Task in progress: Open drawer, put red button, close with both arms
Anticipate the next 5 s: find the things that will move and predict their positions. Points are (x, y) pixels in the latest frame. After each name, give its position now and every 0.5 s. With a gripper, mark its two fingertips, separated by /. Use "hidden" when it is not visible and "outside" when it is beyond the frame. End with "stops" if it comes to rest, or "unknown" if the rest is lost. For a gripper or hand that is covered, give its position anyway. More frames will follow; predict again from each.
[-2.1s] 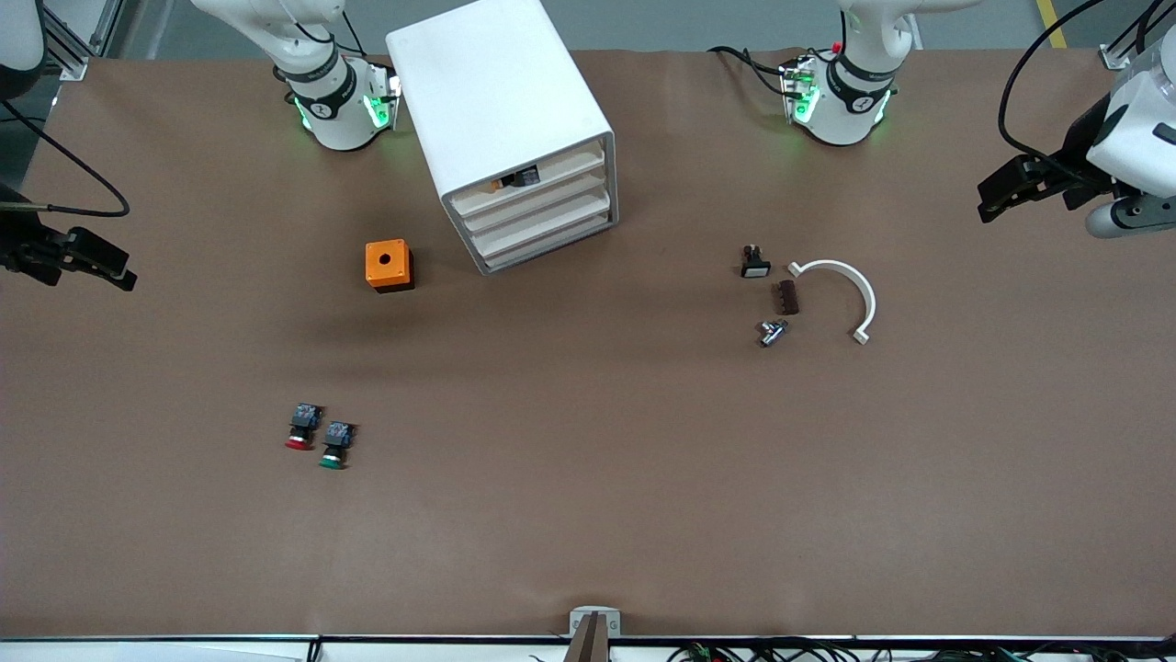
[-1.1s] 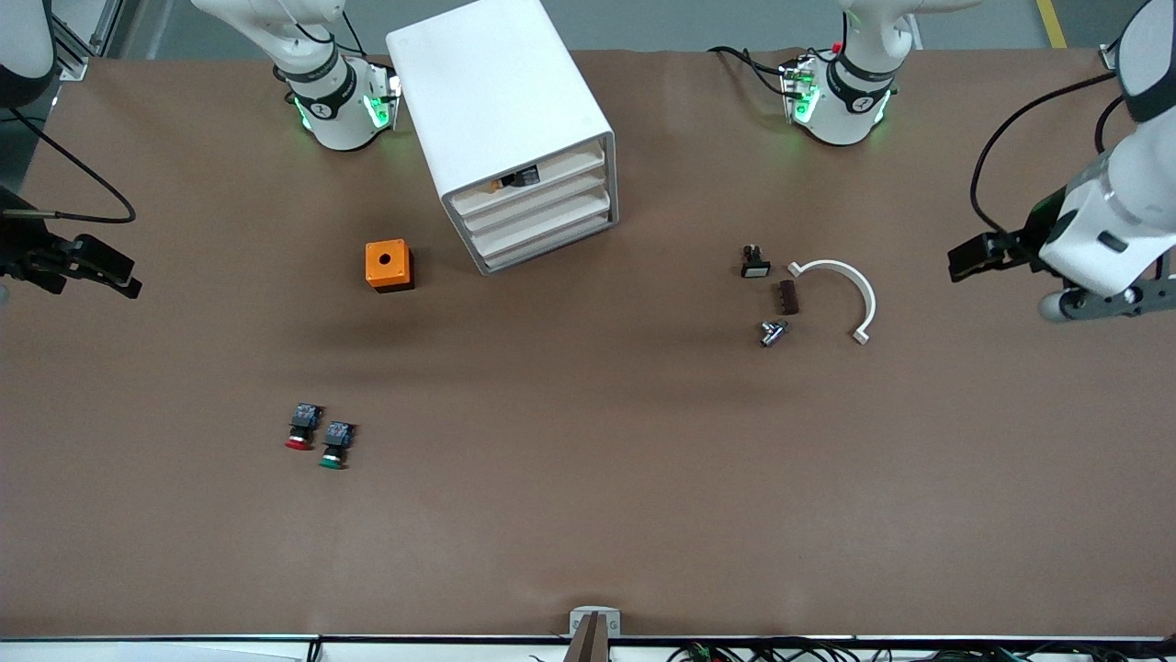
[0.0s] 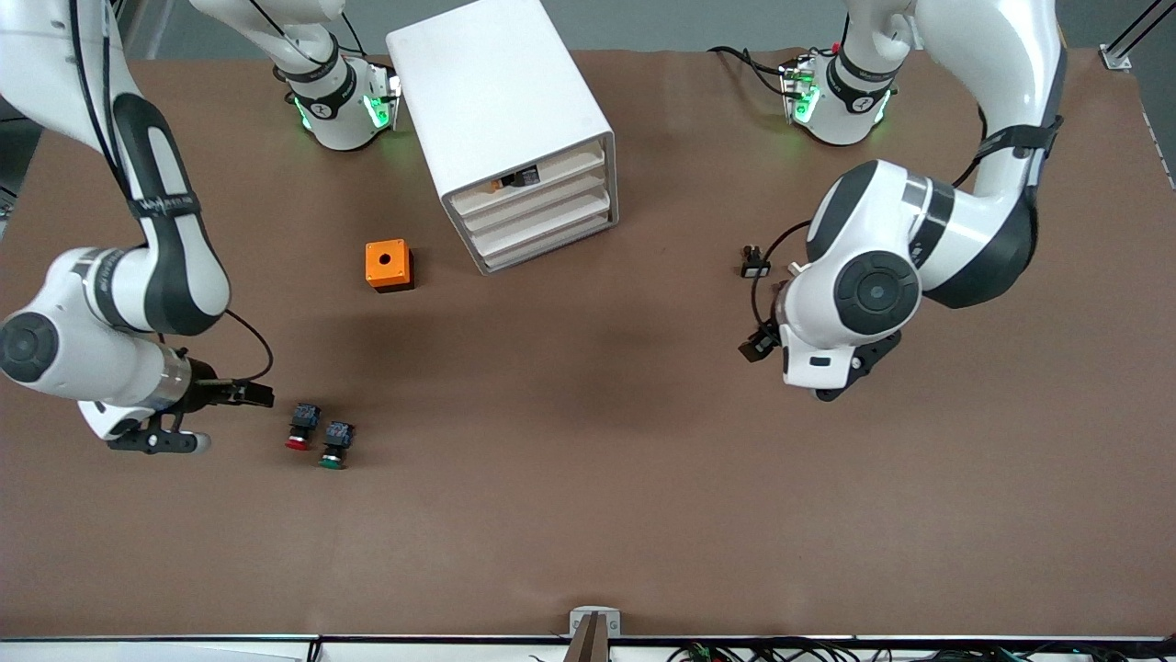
red push button: (303, 427) (303, 427) (303, 427) (302, 428) (293, 434) (280, 434) (294, 417) (340, 394) (409, 360) (471, 327) (509, 306)
white cabinet drawer: (516, 158) (516, 158) (516, 158) (516, 158) (516, 158) (516, 158) (517, 159) (524, 174) (549, 227) stops
robot's left gripper: (755, 341)/(800, 301) (694, 312)/(717, 261) (633, 281)/(646, 230) (588, 258)/(591, 220) (561, 233)/(559, 207) (554, 215)/(548, 192) (546, 196)/(544, 191) (559, 225)/(558, 220) (584, 265)/(583, 260) (601, 300)/(601, 275) (642, 340)/(640, 296)
robot's right gripper: (216, 398)/(268, 400) (260, 413)/(305, 417) (273, 412)/(315, 417) (300, 413)/(319, 416) (291, 421)/(310, 424) (275, 422)/(295, 424) (292, 399)/(312, 406) (341, 371)/(361, 383) (419, 336)/(436, 353) (486, 303)/(501, 321) (526, 281)/(539, 301)

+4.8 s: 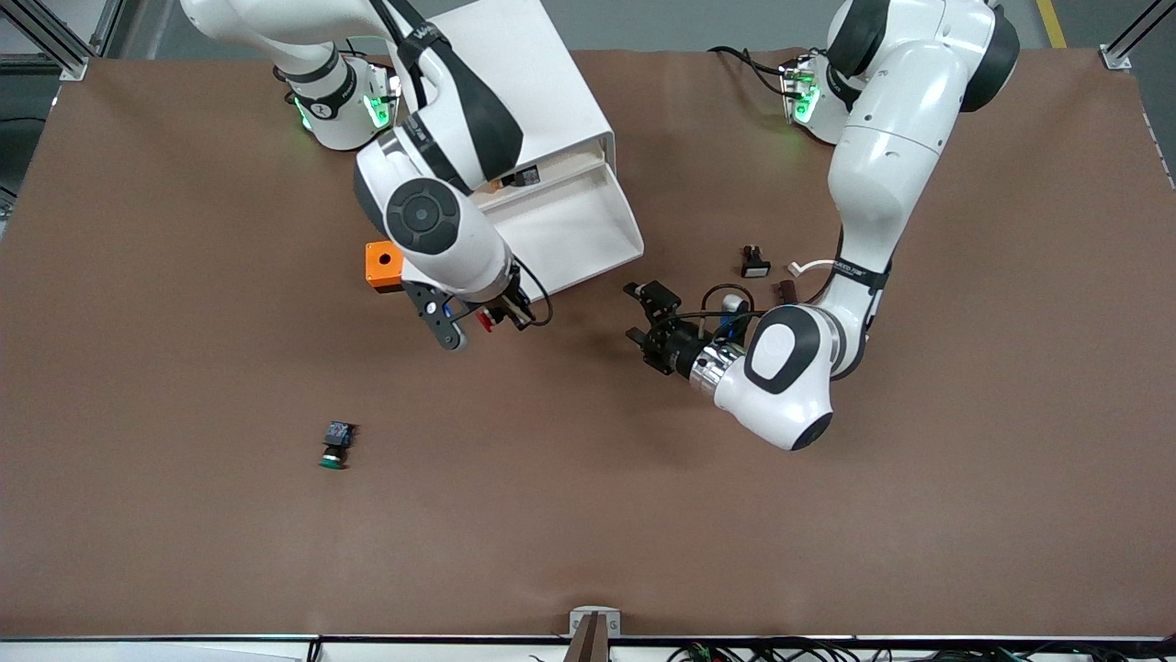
red push button: (498, 313) (530, 293) (551, 279) (555, 273) (558, 267) (560, 263) (560, 263) (555, 254) hidden (526, 193) (526, 193)
white cabinet drawer: (549, 232) (549, 232) (549, 232) (549, 232) (549, 232) (549, 232) (549, 232) (544, 221) (524, 177) (516, 158) (516, 158)
robot's left gripper: (629, 329)/(626, 288) (683, 362)/(685, 313) (726, 382)/(737, 328) (756, 398)/(784, 351) (763, 403)/(808, 378) (692, 388)/(742, 374) (617, 341)/(664, 322) (569, 296)/(613, 273) (529, 242)/(572, 218) (524, 231)/(566, 207) (595, 328)/(636, 294)
robot's right gripper: (511, 288)/(525, 308) (552, 274)/(562, 294) (565, 255)/(574, 275) (568, 244)/(578, 265) (528, 254)/(546, 302) (376, 305)/(406, 351) (253, 338)/(291, 372) (145, 320)/(197, 340) (84, 276)/(143, 292) (78, 256)/(142, 268) (79, 256)/(146, 267)

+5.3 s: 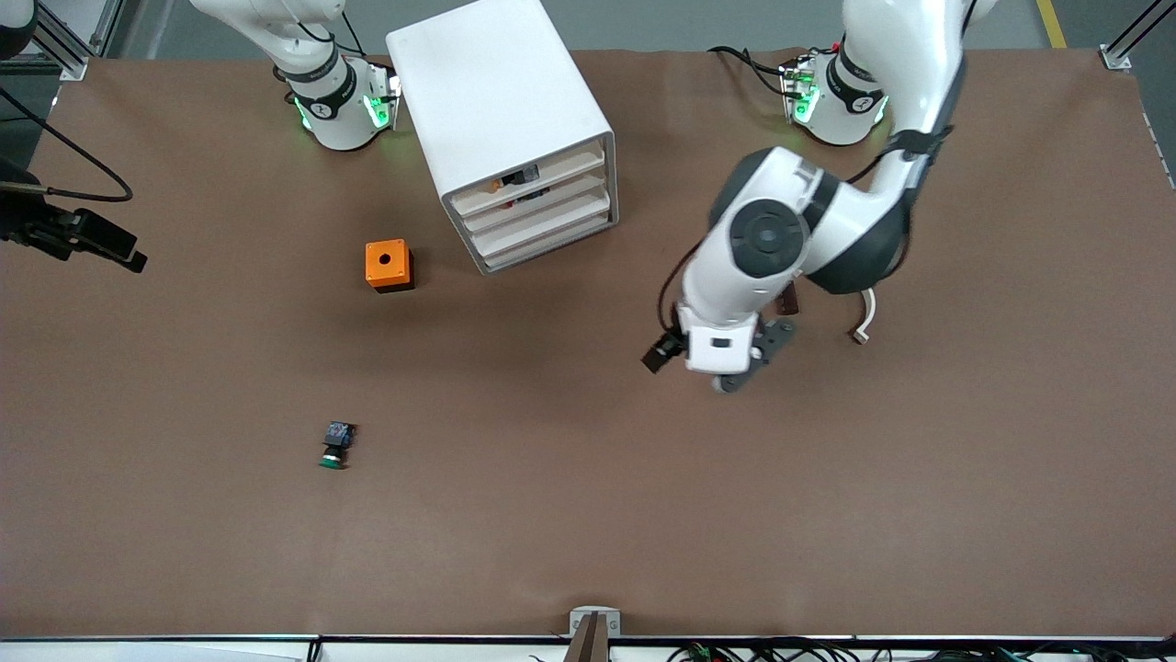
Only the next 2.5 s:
robot's left gripper: (656, 360)/(697, 322) (770, 375)/(817, 339) (828, 347)/(885, 317) (900, 325)/(965, 301) (960, 289)/(1032, 272) (966, 240)/(1041, 229)
robot's right gripper: (73, 255)/(141, 266) (67, 256)/(137, 268) (70, 257)/(140, 268) (70, 257)/(139, 268) (56, 271)/(125, 284) (74, 260)/(144, 270)

